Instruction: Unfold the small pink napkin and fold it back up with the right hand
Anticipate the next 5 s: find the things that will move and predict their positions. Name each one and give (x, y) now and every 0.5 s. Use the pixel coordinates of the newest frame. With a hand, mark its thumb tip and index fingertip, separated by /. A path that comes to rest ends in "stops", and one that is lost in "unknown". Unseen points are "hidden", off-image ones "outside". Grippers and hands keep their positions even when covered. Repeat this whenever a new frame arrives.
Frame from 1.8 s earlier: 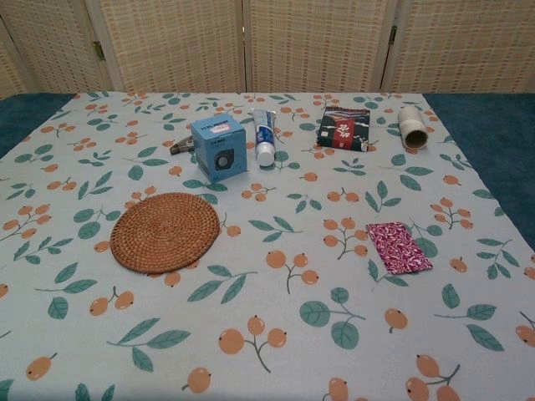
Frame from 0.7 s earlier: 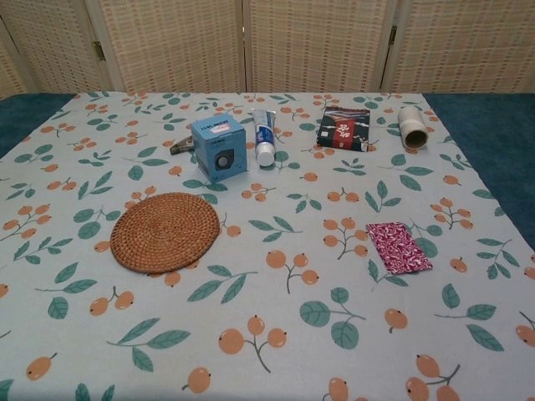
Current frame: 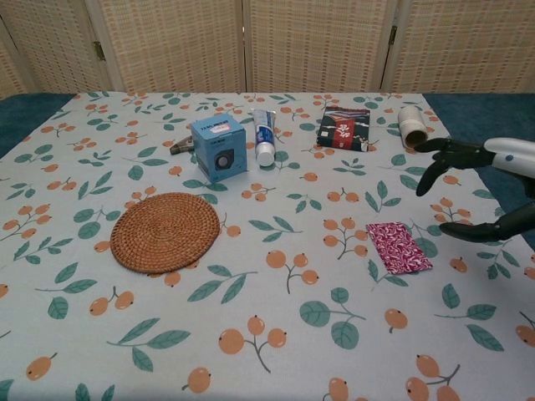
pink patterned napkin piece: (399, 247) (399, 247) (399, 247) (407, 247) (432, 245) (457, 244) (460, 244) (476, 243) stops
pink patterned napkin piece: (399, 247) (399, 247) (399, 247) (401, 247) (409, 247) (417, 246) (417, 246) (413, 246) (412, 246) (426, 257) (449, 276)
black and silver robot hand: (441, 227)/(419, 194) (419, 251)/(408, 228) (402, 264)/(397, 244) (405, 267)/(400, 247) (437, 260)/(432, 241) (469, 248)/(464, 230) (449, 260)/(444, 242) (453, 249)/(448, 232) (428, 246)/(424, 230) (421, 261)/(415, 243) (438, 276)/(430, 254)

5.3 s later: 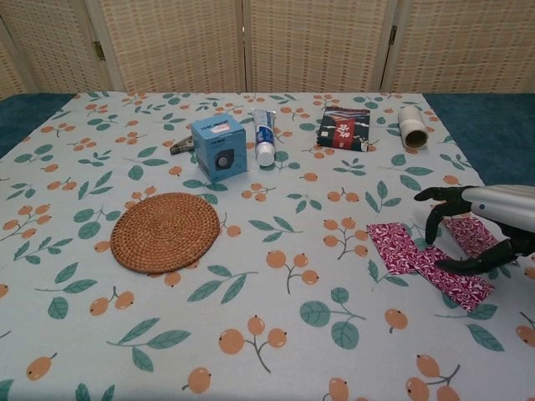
pink patterned napkin piece: (452, 278) (464, 282) (488, 290) (496, 294) (496, 294) (487, 301) stops
black and silver robot hand: (436, 263)/(430, 242) (439, 272)/(432, 252) (463, 284)/(454, 261) (490, 291)/(479, 265) (514, 302)/(502, 276) (523, 324)/(507, 294) (507, 289)/(491, 259) (466, 263)/(437, 220) (434, 265)/(388, 202) (420, 269)/(379, 209) (413, 271)/(377, 212)

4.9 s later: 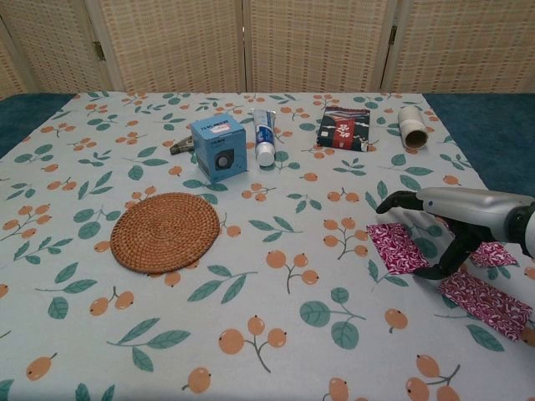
pink patterned napkin piece: (399, 248) (399, 248) (398, 248) (396, 247) (399, 239) (464, 222) (477, 241) (476, 241) (480, 236) (476, 242) (476, 242)
black and silver robot hand: (414, 272)/(378, 211) (410, 271)/(376, 216) (410, 273)/(376, 220) (408, 271)/(376, 221) (414, 261)/(381, 212) (483, 243)/(444, 193) (498, 262)/(456, 215) (494, 263)/(453, 216) (496, 260)/(454, 206) (492, 261)/(446, 201) (520, 311)/(446, 244)

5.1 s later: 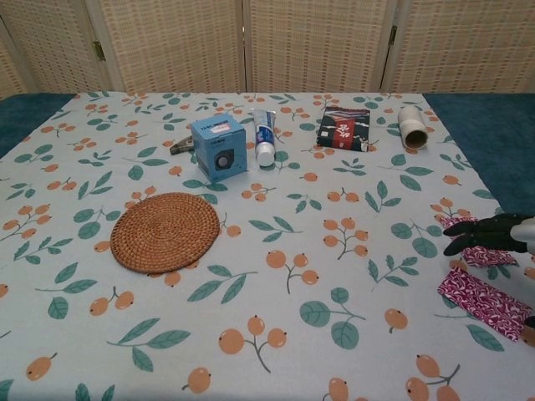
pink patterned napkin piece: (485, 303) (485, 303) (482, 302) (481, 302) (481, 296) (481, 263) (488, 232) (479, 240) (482, 240) (479, 238) (479, 244)
black and silver robot hand: (525, 322)/(446, 253) (524, 331)/(443, 266) (519, 331)/(440, 269) (517, 330)/(441, 271) (517, 322)/(443, 264) (514, 289)/(452, 231) (511, 256)/(471, 202) (497, 262)/(462, 213) (501, 261)/(468, 216) (500, 258)/(465, 206) (510, 248)/(473, 189)

